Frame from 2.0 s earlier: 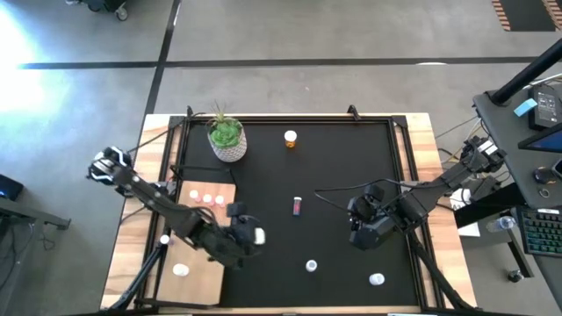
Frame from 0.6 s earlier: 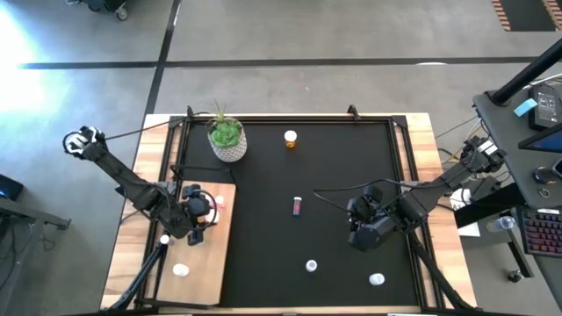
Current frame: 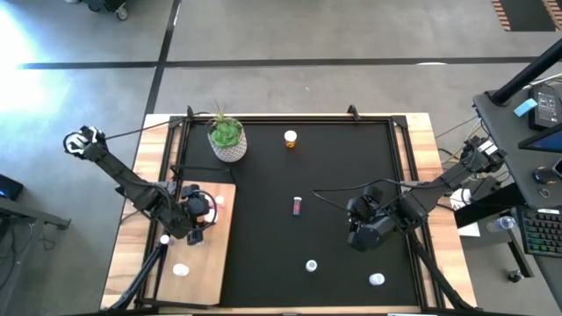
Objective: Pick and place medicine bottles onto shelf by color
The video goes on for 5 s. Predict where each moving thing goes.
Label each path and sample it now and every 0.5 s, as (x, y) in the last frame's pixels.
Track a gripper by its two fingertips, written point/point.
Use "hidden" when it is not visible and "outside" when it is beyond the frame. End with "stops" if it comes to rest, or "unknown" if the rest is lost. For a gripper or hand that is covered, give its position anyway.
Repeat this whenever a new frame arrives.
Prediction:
left gripper: (213, 210)/(216, 224) (212, 211)/(214, 225) (210, 211)/(212, 226) (209, 208)/(210, 226) (209, 206)/(209, 226) (212, 200)/(212, 220) (223, 192)/(224, 212) (246, 192)/(248, 214) (258, 191)/(262, 213) (259, 188)/(265, 209) (259, 185)/(265, 206)
right gripper: (350, 222)/(358, 237) (350, 222)/(358, 237) (350, 222)/(358, 237) (350, 222)/(358, 237) (350, 222)/(358, 237) (350, 222)/(358, 237) (350, 222)/(358, 237) (346, 225)/(353, 239) (337, 234)/(339, 247) (335, 248)/(333, 260) (343, 261)/(341, 273)

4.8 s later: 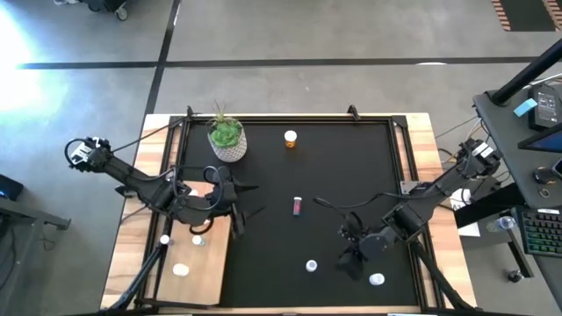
white medicine bottle: (377, 279) (377, 279) (377, 279) hidden hidden hidden hidden hidden hidden (320, 218) (320, 218)
left gripper: (259, 186)/(265, 207) (259, 184)/(265, 206) (259, 172)/(266, 192) (259, 171)/(267, 191) (259, 171)/(267, 190) (259, 171)/(267, 190) (260, 170)/(268, 190) (260, 171)/(269, 190) (263, 173)/(271, 191) (264, 172)/(272, 191) (273, 180)/(278, 197)
right gripper: (338, 256)/(336, 268) (348, 267)/(347, 278) (370, 271)/(376, 287) (367, 274)/(378, 289) (367, 276)/(377, 287) (368, 276)/(375, 287) (351, 258)/(358, 268) (322, 225)/(329, 234) (314, 214)/(322, 223) (313, 212)/(324, 224) (316, 212)/(327, 227)

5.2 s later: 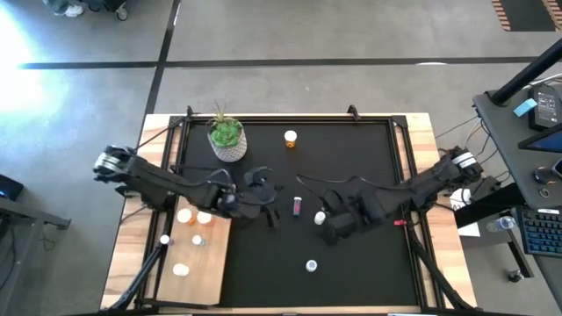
white medicine bottle: (320, 218) (320, 218) (320, 218) (319, 216) (319, 214) (310, 215) (262, 243) (220, 263) (198, 268) stops
left gripper: (279, 187)/(283, 202) (304, 201)/(305, 219) (318, 207)/(318, 226) (322, 208)/(322, 224) (322, 209)/(322, 221) (313, 210)/(313, 220) (266, 238)/(264, 249) (226, 258)/(221, 269) (205, 263)/(201, 276) stops
right gripper: (320, 212)/(329, 229) (338, 222)/(349, 237) (348, 226)/(358, 241) (349, 226)/(359, 241) (349, 226)/(359, 241) (349, 226)/(359, 241) (346, 229)/(356, 245) (344, 233)/(353, 248) (341, 237)/(350, 253) (338, 240)/(347, 256) (336, 244)/(343, 261)

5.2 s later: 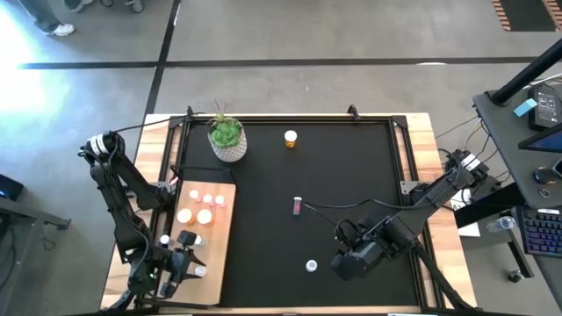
left gripper: (205, 265)/(201, 277) (202, 265)/(196, 279) (200, 262)/(193, 278) (207, 254)/(201, 272) (233, 242)/(231, 260) (263, 239)/(261, 259) (274, 245)/(272, 263) stops
right gripper: (335, 246)/(342, 262) (333, 248)/(339, 265) (332, 248)/(338, 265) (332, 248)/(338, 265) (331, 249)/(336, 266) (323, 254)/(325, 271) (313, 260)/(314, 275) (311, 257)/(311, 275) (310, 254)/(307, 272) (310, 254)/(307, 268) (308, 253)/(306, 265)

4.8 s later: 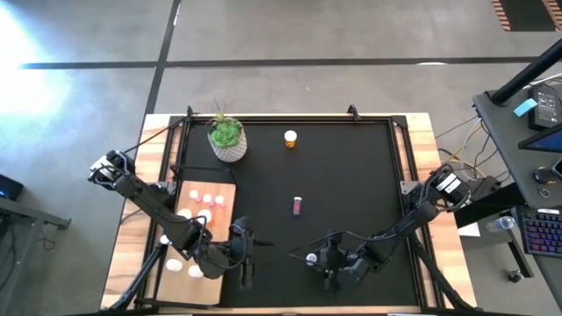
white medicine bottle: (312, 260) (307, 258) (296, 243) (295, 234) (292, 233) (292, 234) (292, 234) (292, 234) (291, 232) stops
left gripper: (275, 245)/(275, 263) (276, 243)/(276, 262) (279, 242)/(278, 260) (279, 240)/(279, 258) (279, 239)/(279, 257) (278, 236)/(280, 255) (287, 231)/(288, 249) (296, 226)/(296, 244) (286, 217)/(287, 235) (272, 208)/(275, 225) (258, 199)/(262, 214)
right gripper: (310, 254)/(307, 266) (306, 251)/(304, 265) (295, 236)/(292, 249) (293, 228)/(292, 241) (290, 226)/(290, 241) (288, 225)/(290, 244) (304, 230)/(306, 248) (321, 236)/(323, 253) (316, 234)/(318, 250) (307, 230)/(308, 246) (297, 226)/(299, 242)

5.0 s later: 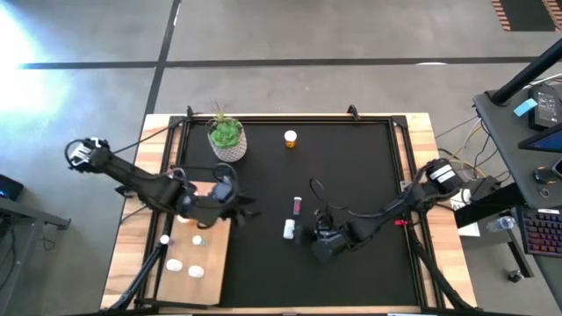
left gripper: (258, 199)/(262, 214) (247, 193)/(250, 209) (245, 192)/(247, 208) (243, 192)/(246, 208) (261, 204)/(264, 222) (277, 213)/(276, 232) (280, 214)/(278, 233) (280, 214)/(278, 232) (280, 214)/(279, 232) (281, 216)/(280, 231) (281, 219)/(280, 232)
right gripper: (297, 226)/(299, 242) (284, 226)/(295, 231) (282, 226)/(293, 227) (279, 227)/(291, 224) (283, 232)/(291, 224) (286, 238)/(291, 229) (288, 237)/(292, 226) (287, 232)/(292, 221) stops

